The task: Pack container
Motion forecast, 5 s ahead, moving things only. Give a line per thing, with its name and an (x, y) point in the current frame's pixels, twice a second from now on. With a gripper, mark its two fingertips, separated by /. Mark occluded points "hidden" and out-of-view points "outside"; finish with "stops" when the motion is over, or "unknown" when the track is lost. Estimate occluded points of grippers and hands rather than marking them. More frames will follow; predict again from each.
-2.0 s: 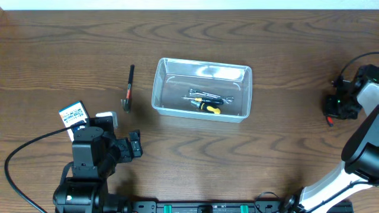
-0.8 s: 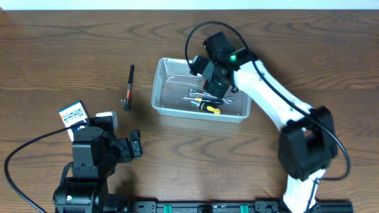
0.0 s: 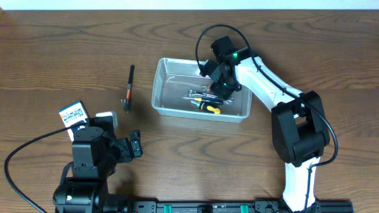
robot's left gripper: (107, 133)/(138, 132) (107, 133)/(138, 132) (107, 133)/(138, 132) (107, 133)/(138, 132) (107, 133)/(138, 132) (102, 129)/(135, 127) (100, 80)/(133, 83) (104, 82)/(133, 85) (111, 97)/(138, 100) (114, 100)/(140, 103) (116, 107)/(141, 110)
robot's right gripper: (218, 95)/(223, 89) (230, 82)/(230, 82) (235, 74)/(235, 74) (236, 68)/(236, 68) (227, 80)/(232, 76) (275, 53)/(310, 48) (290, 61)/(324, 59) (295, 65)/(328, 64) stops

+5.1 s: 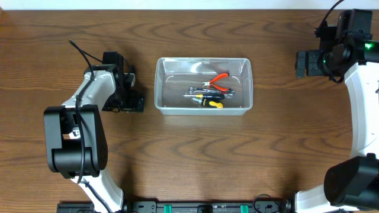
small black-handled hammer: (129, 89) (129, 89) (129, 89) (129, 89) (130, 89) (130, 90) (128, 65) (154, 39) (201, 70) (201, 83) (200, 84)
robot's left gripper: (116, 107)/(141, 110) (116, 106)/(141, 110) (119, 104)/(137, 106) (123, 105)/(133, 107) (125, 106)/(131, 106) (127, 106)/(129, 106) (123, 95)/(125, 95) (154, 62)/(156, 63) (184, 77)/(184, 79) (183, 86)/(185, 94) (178, 77)/(183, 95)

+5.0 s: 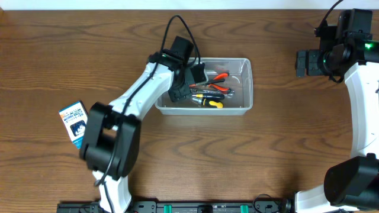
robot's left gripper: (178, 77)/(183, 95) (107, 48)/(140, 64) (39, 108)/(71, 91) (55, 115)/(83, 102) (65, 123)/(92, 111) (64, 122)/(90, 110) (65, 122)/(91, 111) (69, 126)/(94, 115) (69, 126)/(94, 115) (71, 125)/(91, 117) (72, 125)/(90, 117)

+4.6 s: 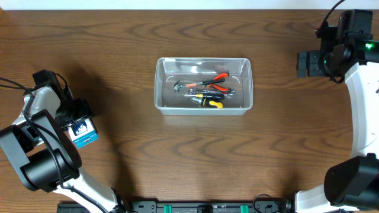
blue and white box: (79, 124) (79, 124) (79, 124) (79, 124) (79, 123) (85, 106) (131, 61) (172, 81) (194, 95) (191, 96) (190, 96)
robot's left gripper: (71, 125)/(91, 117) (72, 125)/(90, 117) (73, 124)/(89, 118) (74, 124)/(89, 118) (74, 125)/(89, 118) (69, 104)/(87, 99) (140, 41)/(156, 54) (196, 65)/(203, 81) (193, 80)/(198, 96) (191, 78)/(199, 100) (170, 55)/(189, 80)
robot's right gripper: (298, 67)/(331, 66) (298, 67)/(331, 66) (298, 67)/(331, 66) (298, 67)/(331, 66) (298, 67)/(331, 66) (298, 65)/(332, 64) (298, 66)/(331, 65) (298, 66)/(331, 65) (298, 66)/(331, 65) (298, 66)/(331, 65) (292, 63)/(325, 59)

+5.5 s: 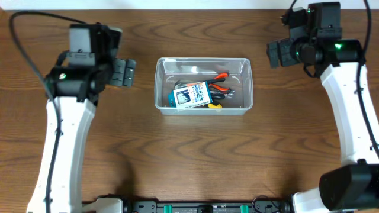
robot's left gripper: (93, 58)/(127, 67) (91, 97)/(129, 106) (97, 128)/(131, 137) (97, 130)/(132, 138) (97, 130)/(131, 138) (97, 130)/(132, 138) (97, 130)/(132, 138) (97, 130)/(132, 138) (97, 130)/(132, 138) (99, 132)/(132, 141) (112, 123)/(146, 135)
robot's right gripper: (269, 52)/(301, 45) (281, 96)/(317, 93) (285, 131)/(321, 132) (285, 136)/(320, 138) (288, 133)/(324, 135) (275, 116)/(310, 112) (272, 120)/(305, 117) (277, 118)/(311, 118) stops

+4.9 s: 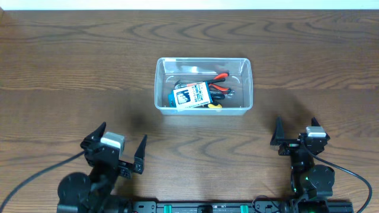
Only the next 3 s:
robot's left gripper: (110, 123)/(145, 136) (116, 112)/(149, 121) (109, 118)/(141, 122) (116, 117)/(147, 124) stops

